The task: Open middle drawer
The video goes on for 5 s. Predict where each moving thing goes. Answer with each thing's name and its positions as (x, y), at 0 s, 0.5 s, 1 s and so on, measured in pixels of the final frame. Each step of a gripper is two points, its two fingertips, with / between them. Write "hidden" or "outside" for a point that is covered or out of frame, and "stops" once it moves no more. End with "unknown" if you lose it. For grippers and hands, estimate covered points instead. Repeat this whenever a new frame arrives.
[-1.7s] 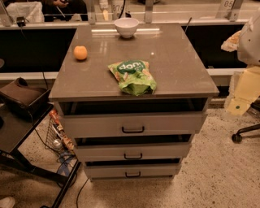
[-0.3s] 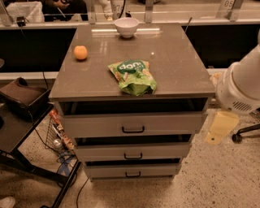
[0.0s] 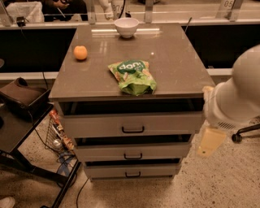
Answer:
robot gripper with yellow fingers: (204, 89)/(203, 155) (186, 111)/(185, 177) (176, 120)/(176, 185) (168, 126)/(169, 188) (157, 140)/(159, 197) (151, 150)/(154, 204) (149, 155)/(149, 206) (147, 157)/(146, 206) (144, 155)/(143, 200) (142, 155)/(142, 198) (137, 156)/(139, 197)

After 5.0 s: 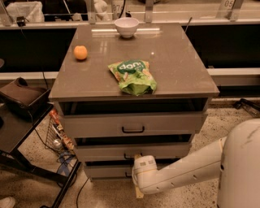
gray drawer with black handle: (132, 150) (132, 150) (132, 150) (132, 151) (132, 151) (132, 155) (132, 157) (133, 158) (133, 160) (133, 162) (133, 162)
robot gripper with yellow fingers: (137, 156)/(139, 197) (133, 155)/(137, 195) (131, 155)/(136, 189) (131, 155)/(134, 181) (131, 158)/(133, 171) (132, 164)/(133, 172) (132, 168)/(133, 173) (133, 172)/(134, 177) (133, 177)/(134, 182) (133, 181)/(134, 185) (133, 181)/(135, 186)

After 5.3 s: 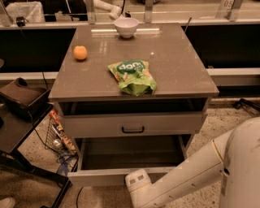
gray drawer with black handle: (133, 162) (133, 161) (133, 161) (133, 161) (133, 161) (133, 161) (133, 161) (133, 163) (133, 169) (133, 172) (134, 175)
robot gripper with yellow fingers: (134, 180)/(135, 185) (138, 170)/(139, 175) (145, 154)/(146, 158) (145, 153)/(146, 158) (148, 153)/(148, 157) (152, 152)/(153, 157) (157, 154)/(158, 158) (161, 162)/(162, 166) (167, 173)/(169, 177) (172, 181)/(175, 186) (178, 190)/(181, 194)

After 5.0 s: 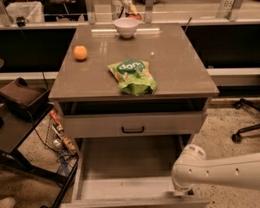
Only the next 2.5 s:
robot gripper with yellow fingers: (178, 190)/(181, 194) (179, 196)/(183, 199) (180, 202)/(186, 204) stops

